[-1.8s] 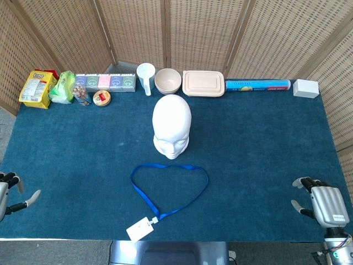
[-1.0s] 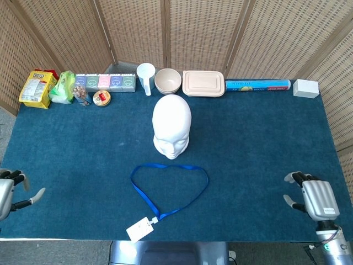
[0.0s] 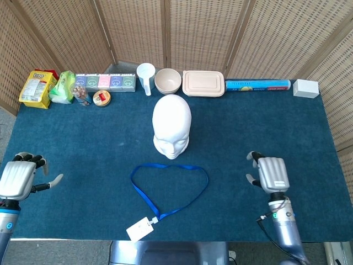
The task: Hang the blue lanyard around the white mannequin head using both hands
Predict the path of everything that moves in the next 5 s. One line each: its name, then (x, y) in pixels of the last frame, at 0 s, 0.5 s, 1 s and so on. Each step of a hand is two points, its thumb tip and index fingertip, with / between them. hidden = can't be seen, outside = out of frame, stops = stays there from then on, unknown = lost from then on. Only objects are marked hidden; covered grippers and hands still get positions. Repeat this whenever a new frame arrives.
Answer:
left robot hand: (62, 175)/(46, 174) (68, 169)/(52, 168) (70, 171)/(55, 168) (69, 173)/(55, 171) (69, 174)/(55, 172) stops
right robot hand: (247, 175)/(247, 158) (225, 175)/(226, 158) (210, 179)/(210, 165) (207, 178)/(207, 165) (205, 178)/(206, 165) (206, 178)/(206, 166) (207, 178)/(207, 166) (207, 175)/(207, 164) (208, 172)/(208, 164) (209, 171)/(209, 166) (210, 171)/(209, 167)

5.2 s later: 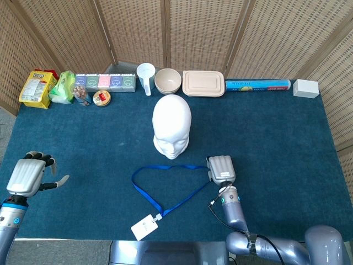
left robot hand: (68, 176)/(54, 174) (68, 177)/(54, 175) (79, 177)/(66, 174) (102, 174)/(89, 169) (126, 172)/(114, 167) (134, 170)/(124, 166) (139, 172)/(130, 167) (143, 172)/(135, 166) (145, 171)/(137, 166) stops

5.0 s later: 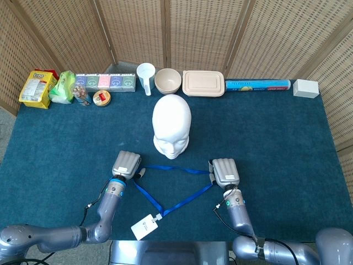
blue lanyard with badge: (167, 197) (167, 197) (166, 195) (165, 193) (165, 183) (166, 162) (168, 147) (170, 140) (172, 135) (173, 130) (173, 125)
left robot hand: (145, 169)/(138, 165) (143, 168)/(137, 165) (138, 166)/(135, 163) (135, 164)/(132, 160) (129, 157)/(126, 154) (121, 143)/(116, 142) (117, 131)/(112, 131) (121, 121)/(116, 121) (129, 113)/(123, 113) (132, 107)/(127, 106) (131, 104)/(127, 102)
right robot hand: (211, 174)/(211, 171) (210, 173)/(210, 170) (211, 173)/(211, 170) (211, 172)/(211, 169) (214, 167)/(214, 163) (221, 156)/(221, 152) (225, 143)/(225, 140) (227, 129)/(227, 126) (225, 114)/(225, 110) (222, 101)/(222, 98) (222, 93)/(222, 90)

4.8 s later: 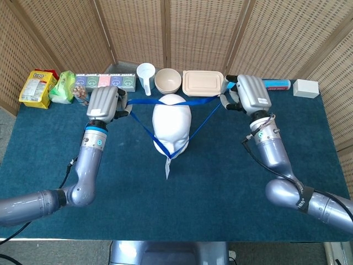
blue lanyard with badge: (172, 126) (173, 123) (174, 123) (174, 124) (172, 125) (173, 127) (170, 144) (165, 149) (161, 151) stops
left robot hand: (131, 105)/(126, 103) (132, 102)/(127, 100) (133, 103)/(127, 102) (134, 105)/(128, 104) (136, 107)/(130, 105) (140, 108)/(132, 107) (147, 111)/(139, 104) (145, 114)/(138, 100) (137, 118)/(131, 98) (109, 131)/(101, 110) (71, 157)/(62, 137)
right robot hand: (221, 96)/(222, 93) (222, 89)/(222, 86) (223, 90)/(223, 87) (221, 92)/(221, 89) (214, 94)/(215, 91) (212, 95)/(213, 92) (212, 97)/(209, 87) (215, 95)/(212, 81) (223, 92)/(220, 77) (250, 97)/(249, 87) (275, 133)/(274, 122)

